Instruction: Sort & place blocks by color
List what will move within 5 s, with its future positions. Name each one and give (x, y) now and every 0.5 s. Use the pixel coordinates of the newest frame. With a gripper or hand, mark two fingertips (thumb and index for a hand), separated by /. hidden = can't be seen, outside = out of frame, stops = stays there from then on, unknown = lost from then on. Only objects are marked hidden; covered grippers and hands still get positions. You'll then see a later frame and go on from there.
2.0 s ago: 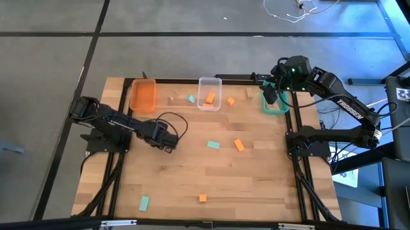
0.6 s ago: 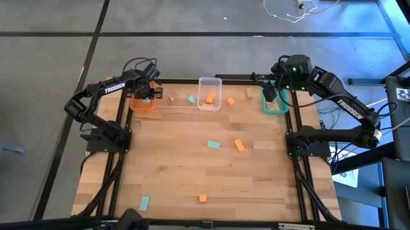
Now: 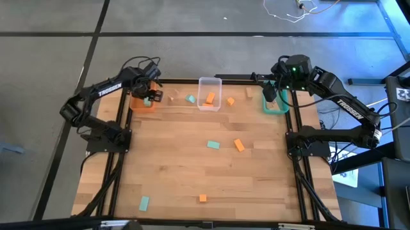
teal rectangular block: (144, 203) (144, 203) (144, 203) (144, 203) hidden hidden hidden hidden hidden (145, 95) (145, 96)
robot's left gripper: (145, 98)/(152, 100) (151, 123)/(158, 126) (140, 159)/(148, 162) (140, 188)/(148, 191) (141, 201)/(148, 204) (140, 201)/(148, 204) (143, 203)/(149, 204) (145, 187)/(150, 189) (148, 133)/(152, 134) (145, 95)/(150, 97) (143, 92)/(148, 93)
robot's right gripper: (259, 84)/(265, 77) (255, 100)/(257, 90) (253, 104)/(256, 95) (251, 98)/(255, 89) (251, 98)/(255, 89) (251, 98)/(255, 89) (251, 98)/(255, 89) (251, 98)/(255, 89) (250, 104)/(252, 94) (251, 111)/(250, 101) (250, 110)/(250, 100)

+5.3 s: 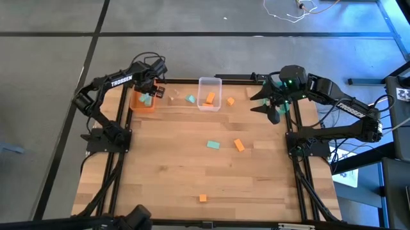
robot's left gripper: (144, 92)/(150, 94) (156, 97)/(161, 100) (165, 107)/(171, 111) (174, 116)/(179, 120) (178, 121)/(179, 127) (171, 116)/(172, 122) (170, 115)/(171, 121) (170, 115)/(171, 121) (170, 114)/(171, 120) (170, 112)/(171, 118) (167, 105)/(170, 110)
robot's right gripper: (250, 110)/(250, 100) (253, 112)/(255, 103) (253, 120)/(259, 116) (247, 134)/(255, 129) (239, 146)/(246, 141) (237, 150)/(244, 144) (238, 148)/(242, 145) (227, 133)/(231, 130) (217, 98)/(221, 95) (214, 100)/(217, 97) (212, 101)/(218, 95)

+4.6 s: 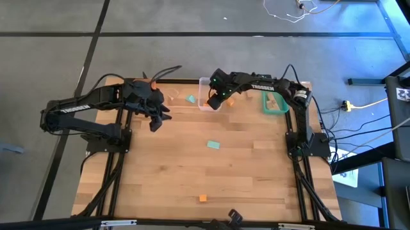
plain wooden block: (174, 95) (174, 95) hidden hidden hidden hidden hidden hidden hidden (168, 97) (170, 107)
robot's left gripper: (170, 111)/(171, 118) (167, 102)/(170, 108) (166, 92)/(171, 95) (169, 94)/(173, 97) (169, 94)/(174, 97) (173, 93)/(177, 96) (173, 94)/(177, 98) (174, 97)/(176, 99) (172, 98)/(174, 100) (168, 99)/(169, 103) (170, 109)/(170, 113)
robot's right gripper: (214, 100)/(217, 97) (211, 100)/(218, 93) (207, 88)/(212, 78) (204, 91)/(208, 79) (206, 93)/(209, 81) (206, 93)/(209, 81) (206, 93)/(209, 81) (206, 93)/(209, 81) (207, 95)/(209, 83) (206, 102)/(205, 89) (191, 108)/(189, 94)

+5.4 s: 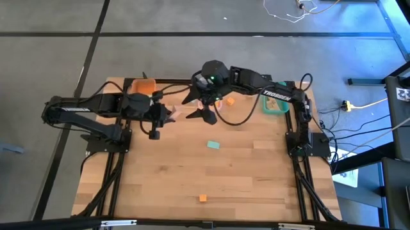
plain wooden block: (175, 115) (175, 116) (176, 116) (176, 116) (176, 115) (176, 115) (180, 115) (187, 110) hidden hidden (256, 71)
robot's left gripper: (176, 115)/(175, 120) (176, 119)/(176, 123) (178, 118)/(177, 123) (178, 118)/(177, 123) (178, 118)/(177, 123) (178, 117)/(177, 122) (175, 113)/(175, 120) (172, 105)/(172, 113) (171, 105)/(172, 112) (170, 102)/(172, 109) (167, 90)/(169, 97)
robot's right gripper: (186, 117)/(182, 104) (181, 123)/(176, 111) (178, 123)/(173, 110) (177, 122)/(173, 110) (176, 119)/(174, 112) (176, 118)/(174, 113) (178, 118)/(177, 112) (195, 105)/(196, 100) (231, 89)/(235, 85) (242, 76)/(247, 73) (251, 69)/(256, 66)

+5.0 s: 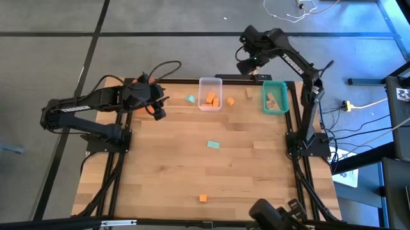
plain wooden block: (256, 71) (278, 88) (274, 100) stops
robot's left gripper: (166, 90)/(169, 96) (164, 86)/(167, 92) (171, 94)/(172, 101) (171, 95)/(173, 102) (171, 95)/(173, 101) (175, 102)/(176, 109) (197, 118)/(195, 124) (208, 136)/(205, 142) (214, 140)/(211, 146) stops
robot's right gripper: (251, 68)/(256, 65) (274, 85)/(279, 83) (272, 95)/(278, 93) (270, 96)/(276, 95) (266, 92)/(273, 90) (240, 103)/(244, 97) (237, 102)/(239, 95) (240, 106)/(242, 98) (247, 103)/(248, 96) stops

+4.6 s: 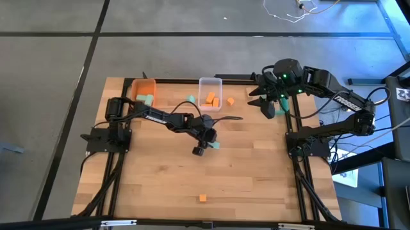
teal rectangular block: (213, 145) (213, 145) (212, 137) (209, 127) (208, 119) hidden hidden hidden (138, 98) stops
human hand: outside outside outside outside outside outside outside outside outside (145, 224)/(148, 215) (159, 223)/(164, 215)
robot's left gripper: (216, 141)/(214, 147) (216, 140)/(214, 146) (216, 141)/(214, 146) (214, 141)/(213, 145) (206, 110)/(207, 115) (169, 84)/(172, 87) (145, 86)/(149, 87) (142, 91)/(147, 92) (153, 90)/(159, 92) (182, 85)/(182, 91) (191, 95)/(190, 100)
robot's right gripper: (248, 104)/(249, 95) (248, 104)/(249, 95) (248, 103)/(249, 95) (248, 103)/(249, 95) (247, 102)/(248, 94) (243, 99)/(245, 91) (239, 101)/(240, 92) stops

